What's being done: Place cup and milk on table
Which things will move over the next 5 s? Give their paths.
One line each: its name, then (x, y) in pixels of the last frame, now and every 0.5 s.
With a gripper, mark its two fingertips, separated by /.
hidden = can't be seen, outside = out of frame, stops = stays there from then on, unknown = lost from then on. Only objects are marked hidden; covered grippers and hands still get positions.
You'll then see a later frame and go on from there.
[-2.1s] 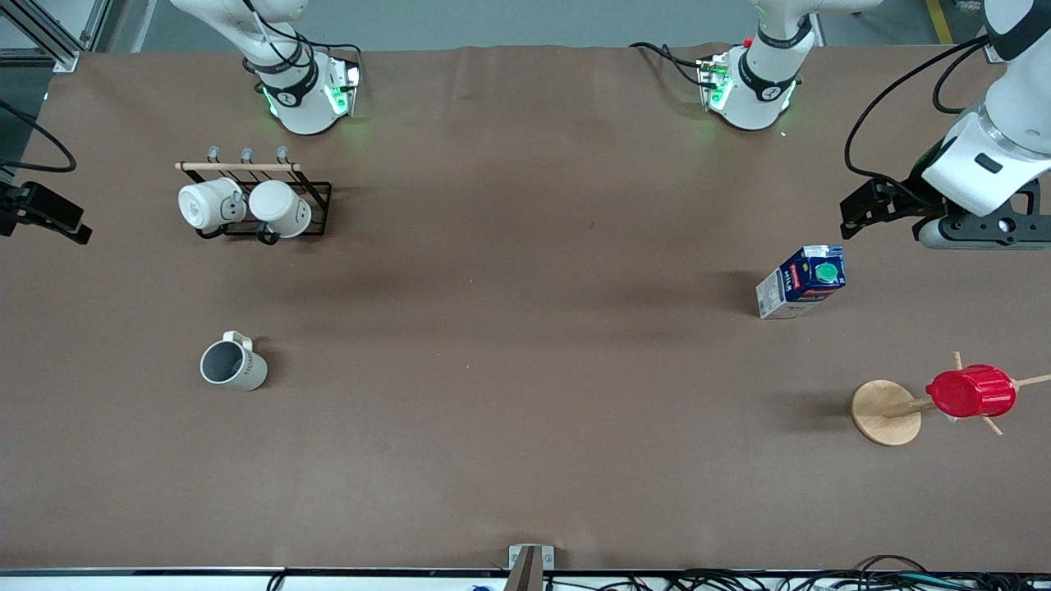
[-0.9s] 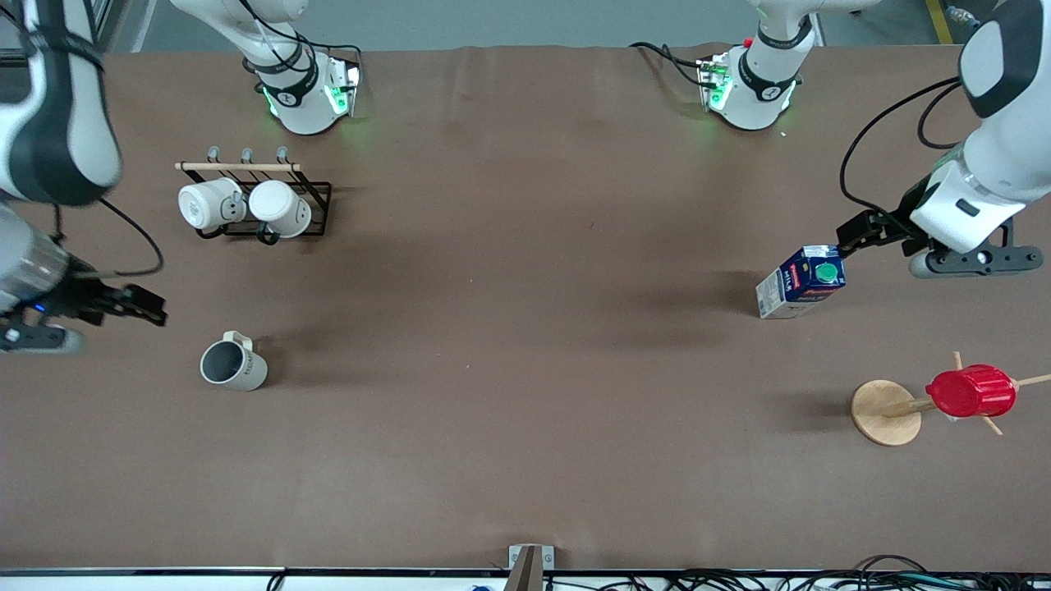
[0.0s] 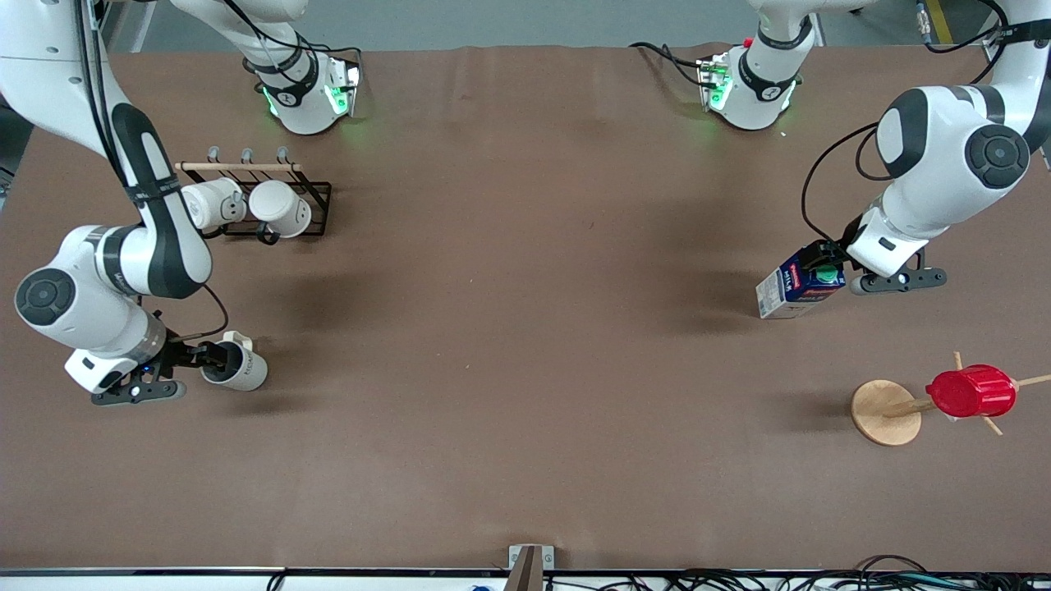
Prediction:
grey mug: (233, 363) (233, 363) (238, 360) (286, 349) (387, 329) (489, 309) (508, 300) stops
blue and white milk carton: (800, 282) (800, 282) (800, 282) (801, 284) (805, 289) (809, 293) (745, 301) (642, 299) (588, 290) (569, 285) (567, 287)
robot's left gripper: (804, 270)/(853, 266) (800, 267)/(847, 262) (796, 262)/(842, 258) (796, 260)/(842, 257) (797, 263)/(835, 260) (807, 271)/(844, 268) (749, 276)/(789, 278) (623, 273)/(662, 273) (565, 268)/(601, 266) (552, 262)/(587, 260) (550, 265)/(585, 264)
robot's right gripper: (171, 372)/(219, 367) (199, 372)/(223, 368) (203, 370)/(206, 370) (281, 357)/(283, 357) (420, 319)/(423, 318) (476, 309)/(478, 309) (491, 301)/(496, 301) (470, 308)/(505, 307) (332, 326)/(386, 336) (142, 314)/(201, 334) (32, 227)/(99, 241)

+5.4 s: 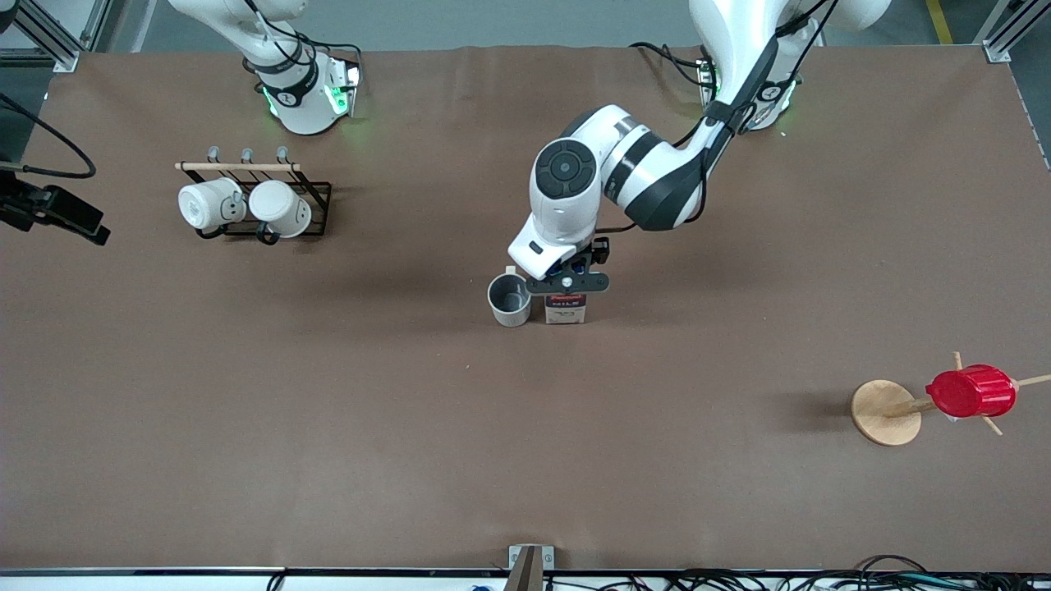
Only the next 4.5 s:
robot's left gripper: (546, 266)/(582, 265) (542, 269)/(579, 268) (535, 269)/(583, 269) (569, 268)/(625, 265) (672, 260)/(733, 258) (794, 235)/(856, 235) (789, 222)/(854, 223) (779, 224)/(845, 226) (781, 226)/(846, 227) (792, 227)/(857, 227)

